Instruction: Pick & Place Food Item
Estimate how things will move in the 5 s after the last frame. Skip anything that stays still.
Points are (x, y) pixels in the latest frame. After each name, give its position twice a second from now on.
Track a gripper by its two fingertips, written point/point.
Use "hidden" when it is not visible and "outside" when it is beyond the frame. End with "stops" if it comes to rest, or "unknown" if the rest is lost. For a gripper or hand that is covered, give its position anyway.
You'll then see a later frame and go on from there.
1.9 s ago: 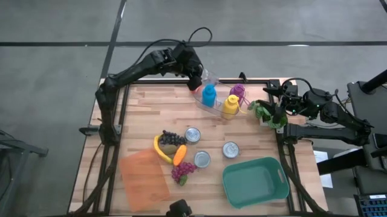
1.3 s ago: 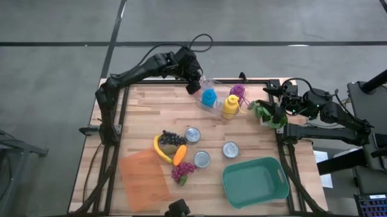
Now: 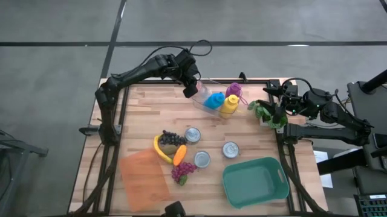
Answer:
clear bottle with black cap: (198, 90) (196, 91) (193, 92) stops
yellow bottle: (229, 106) (226, 106) (222, 105) stops
robot's left gripper: (188, 78)/(194, 88) (185, 81)/(190, 91) (184, 82)/(190, 92) (185, 83)/(191, 93) (185, 84)/(191, 95) (186, 80)/(193, 92) (190, 75)/(197, 87) (185, 61)/(194, 74) (177, 72)/(185, 85) (180, 74)/(187, 87) (182, 74)/(190, 87)

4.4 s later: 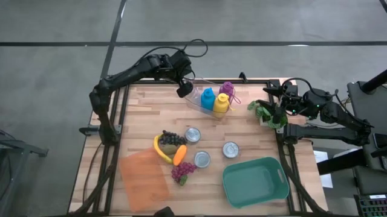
robot's left gripper: (179, 73)/(187, 86) (181, 74)/(189, 87) (183, 73)/(191, 86) (185, 73)/(193, 85) (187, 72)/(195, 84) (180, 72)/(188, 85) (181, 72)/(188, 85) (181, 72)/(189, 85) (183, 72)/(191, 85) (187, 71)/(195, 83) (187, 69)/(196, 81)

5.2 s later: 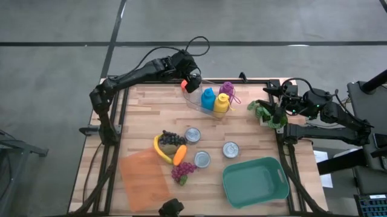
robot's left gripper: (187, 67)/(195, 79) (184, 62)/(192, 75) (173, 61)/(183, 73) (161, 71)/(174, 80) (159, 76)/(174, 80) (167, 77)/(180, 79) (171, 77)/(182, 77) (179, 80)/(189, 80) (175, 82)/(186, 81) (179, 85)/(190, 85) (181, 82)/(192, 81)

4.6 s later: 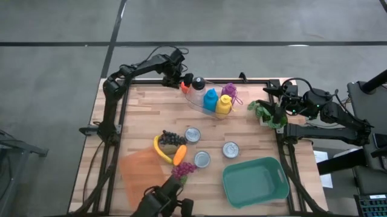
orange round fruit: (186, 87) (187, 87) (187, 87) (185, 87) (184, 87) (184, 88) (185, 89) (184, 91) (174, 96) (170, 98) (170, 98)
robot's left gripper: (179, 89)/(190, 88) (181, 81)/(192, 80) (181, 83)/(193, 83) (177, 86)/(189, 87) (170, 88)/(182, 88) (158, 91)/(171, 91) (174, 81)/(186, 82) (173, 87)/(185, 88) (157, 94)/(170, 97) (159, 86)/(172, 88) (162, 92)/(175, 94)

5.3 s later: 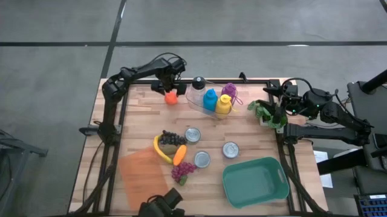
orange round fruit: (171, 98) (171, 98) (171, 98) (171, 98) (166, 93) (152, 94) (146, 114) (147, 141) (148, 155) (149, 159) (149, 161)
robot's left gripper: (164, 95)/(177, 97) (164, 96)/(177, 97) (164, 99)/(176, 100) (166, 99)/(176, 100) (162, 96)/(173, 97) (151, 88)/(163, 89) (140, 115)/(152, 120) (137, 147)/(148, 152) (144, 160)/(155, 162) (142, 163)/(154, 165) (140, 162)/(153, 165)

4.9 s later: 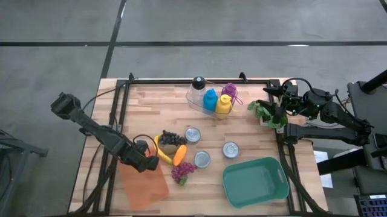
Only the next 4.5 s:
robot's left gripper: (142, 164)/(154, 166) (140, 149)/(152, 153) (153, 128)/(163, 136) (167, 129)/(175, 139) (165, 126)/(170, 139) (165, 124)/(169, 137) (166, 130)/(169, 142) (166, 134)/(169, 146) (167, 135)/(169, 142) (168, 136)/(170, 142)

